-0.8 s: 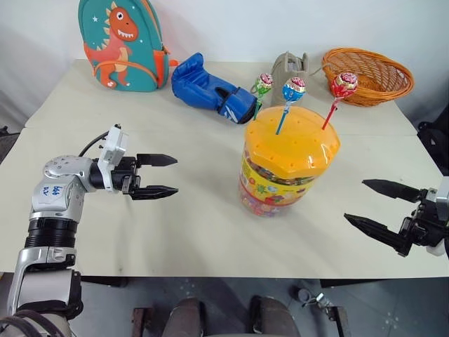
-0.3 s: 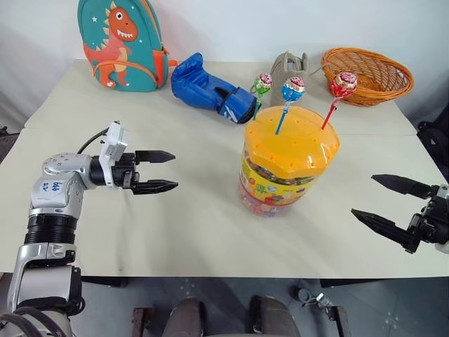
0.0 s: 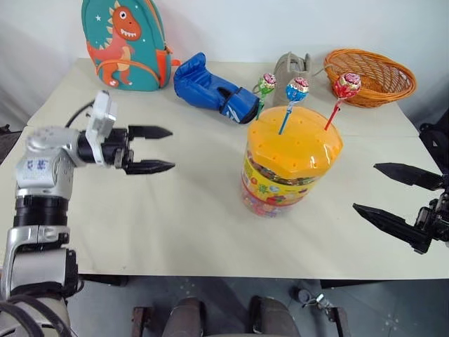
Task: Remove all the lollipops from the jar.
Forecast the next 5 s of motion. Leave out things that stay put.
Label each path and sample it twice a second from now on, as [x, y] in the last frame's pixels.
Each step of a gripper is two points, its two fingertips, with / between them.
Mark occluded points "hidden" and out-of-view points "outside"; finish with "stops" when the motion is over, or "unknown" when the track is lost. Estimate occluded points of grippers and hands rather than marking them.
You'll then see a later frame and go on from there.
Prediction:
green lollipop: [265, 92] [265, 92] [268, 92] [273, 75] [229, 94] [181, 155] [185, 170] [188, 184] [189, 190] stops
blue lollipop: [294, 99] [294, 99] [298, 99] [299, 99] [299, 99] [300, 99] [300, 99] [300, 99] [300, 99] [300, 99] [302, 78]
red lollipop: [343, 95] [343, 95] [348, 95] stops
left gripper: [173, 133]/[175, 165] [231, 82]/[228, 121] [261, 93]/[260, 113] [283, 81]/[283, 88] [237, 98]/[238, 102] [191, 150]/[191, 155] [214, 130]/[215, 148] [238, 111]/[240, 141] [274, 102]/[274, 138] [309, 106]/[308, 133] [310, 94]/[311, 102]
right gripper: [373, 166]/[352, 205] [357, 154]/[334, 198] [372, 153]/[344, 197] [383, 149]/[354, 194] [400, 158]/[375, 199] [405, 174]/[384, 210] [401, 170]/[380, 210] [397, 167]/[376, 209] [393, 158]/[372, 205] [391, 148]/[369, 200] [397, 146]/[373, 195]

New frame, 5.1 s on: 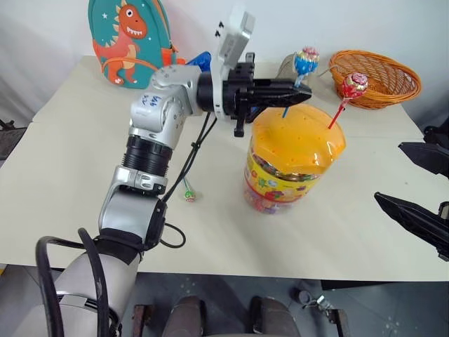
green lollipop: [187, 190] [187, 190] [201, 189] [214, 188] [220, 188] [218, 188] stops
blue lollipop: [302, 73] [215, 79] [224, 112] [232, 145] [236, 164] stops
red lollipop: [349, 95] [346, 94] [345, 94] [345, 93] [343, 92] [342, 91] [350, 104] [371, 137] [391, 171] [350, 190] [334, 182]
left gripper: [311, 89]/[311, 95] [224, 88]/[224, 92] [213, 99]/[215, 113] [202, 110]/[207, 134] [192, 118]/[196, 150] [181, 123]/[181, 160] [181, 127]/[177, 168] [190, 134]/[183, 176] [199, 141]/[189, 184] [221, 176]/[202, 224] [208, 160]/[203, 198]
right gripper: [398, 145]/[374, 194] [395, 150]/[374, 197] [397, 140]/[373, 183] [399, 131]/[372, 169] [386, 111]/[359, 144] [340, 95]/[325, 122] [330, 104]/[322, 119] [352, 138]/[348, 147] [375, 173]/[373, 175] [352, 201]/[342, 204] [360, 173]/[339, 188]

